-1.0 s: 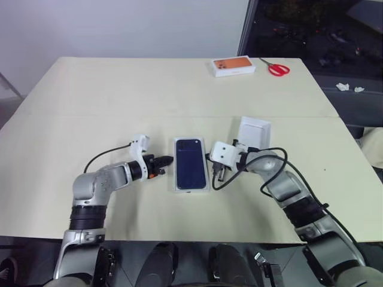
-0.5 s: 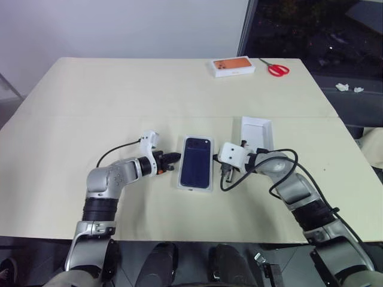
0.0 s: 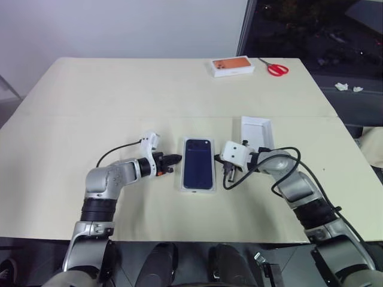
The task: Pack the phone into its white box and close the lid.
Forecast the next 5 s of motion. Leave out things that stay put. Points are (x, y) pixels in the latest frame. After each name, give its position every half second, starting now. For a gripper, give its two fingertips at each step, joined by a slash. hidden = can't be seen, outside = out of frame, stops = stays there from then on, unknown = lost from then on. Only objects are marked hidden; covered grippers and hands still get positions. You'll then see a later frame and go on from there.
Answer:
dark blue phone: (198, 163) (196, 163) (194, 163) (194, 163) (192, 163) (193, 163) (193, 163) (192, 163) (191, 163) stops
white box base: (198, 165) (196, 165) (194, 164) (194, 164) (192, 164) (193, 164) (193, 164) (192, 164) (191, 164) stops
white box lid with blue phone picture: (257, 139) (255, 139) (253, 139) (252, 139) (251, 139) (251, 139) (246, 137) (201, 127) (163, 123) (161, 144) (155, 154)
left gripper: (182, 157)/(181, 156) (170, 154)/(162, 149) (160, 149)/(146, 142) (164, 152)/(151, 146) (167, 154)/(153, 149) (168, 153)/(153, 148) (166, 152)/(152, 146) (148, 139)/(134, 133) (132, 127)/(119, 120) (128, 133)/(114, 126) (136, 142)/(128, 138)
right gripper: (214, 158)/(214, 157) (217, 151)/(224, 140) (222, 144)/(236, 130) (224, 146)/(235, 140) (224, 145)/(234, 142) (230, 148)/(236, 145) (230, 148)/(233, 146) (192, 133)/(196, 133) (159, 124)/(163, 127) (156, 143)/(160, 146) (150, 153)/(154, 155)

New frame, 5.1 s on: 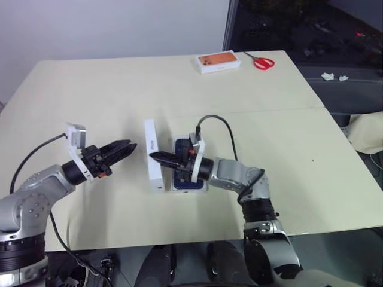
white box lid with blue phone picture: (154, 156) (168, 158) (182, 157) (189, 160) (190, 162) (189, 162) (194, 163) (196, 163) stops
left gripper: (137, 144)/(131, 141) (161, 158)/(160, 157) (178, 154)/(177, 153) (175, 157)/(174, 155) (167, 160)/(166, 158) (170, 167)/(169, 166) (176, 165)/(175, 164) (176, 164)/(175, 163) (186, 150)/(185, 148) (174, 153)/(169, 148) (154, 155)/(142, 143)
right gripper: (149, 155)/(153, 157) (165, 158)/(168, 160) (181, 157)/(184, 159) (196, 155)/(198, 155) (208, 151)/(209, 150) (207, 155)/(208, 154) (212, 158)/(213, 157) (212, 157)/(213, 155) (205, 144)/(206, 143) (206, 158)/(209, 150) (214, 164)/(220, 147)

